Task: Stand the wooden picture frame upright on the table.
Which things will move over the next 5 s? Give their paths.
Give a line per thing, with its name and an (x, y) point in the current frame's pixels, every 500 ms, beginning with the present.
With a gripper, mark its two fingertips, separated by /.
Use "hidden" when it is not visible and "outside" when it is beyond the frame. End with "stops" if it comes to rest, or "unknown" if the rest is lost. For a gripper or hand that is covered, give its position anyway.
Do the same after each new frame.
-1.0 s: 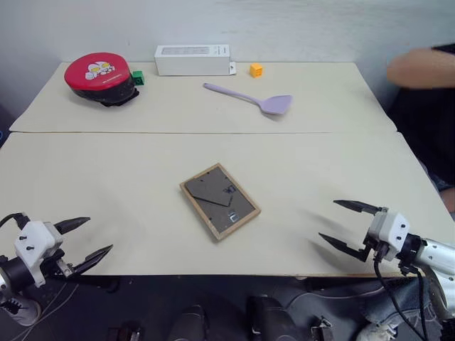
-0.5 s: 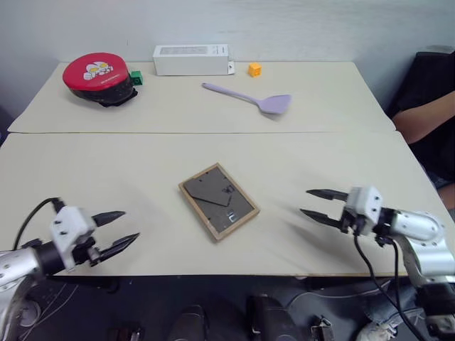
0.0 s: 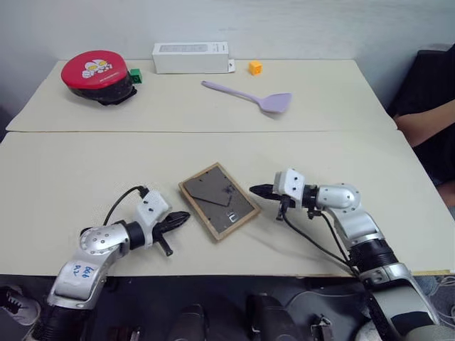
wooden picture frame: (220, 201) (220, 203) (223, 204) (223, 202) (224, 198) (223, 186) (222, 189) (217, 196) (217, 197) (224, 194) (228, 178)
left gripper: (189, 213)/(190, 216) (193, 202)/(193, 205) (179, 217)/(180, 219) (205, 220)/(210, 216) (212, 218)/(216, 215) (207, 215)/(212, 213) (205, 217)/(209, 215) (200, 219)/(203, 217) (201, 217)/(205, 213) (204, 207)/(210, 202) (172, 184)/(181, 184)
right gripper: (250, 188)/(250, 190) (245, 207)/(245, 209) (256, 213)/(256, 215) (248, 217)/(248, 220) (249, 219)/(249, 221) (244, 183)/(241, 207) (246, 166)/(239, 200) (266, 156)/(257, 195) (262, 159)/(259, 196) (242, 164)/(244, 187) (246, 159)/(246, 172)

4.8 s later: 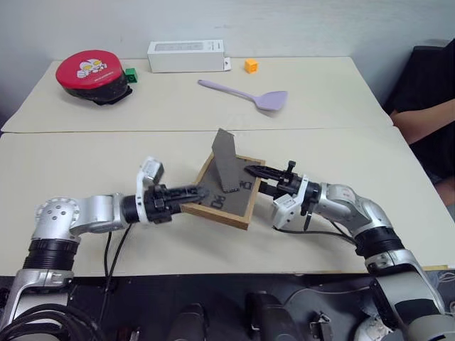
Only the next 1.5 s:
wooden picture frame: (225, 190) (231, 160) (245, 148) (249, 144)
left gripper: (201, 196)/(209, 191) (128, 166)/(140, 173) (151, 177)/(165, 198) (159, 180)/(173, 207)
right gripper: (244, 168)/(245, 180) (249, 147)/(248, 161) (249, 161)/(246, 168) (248, 167)/(244, 172)

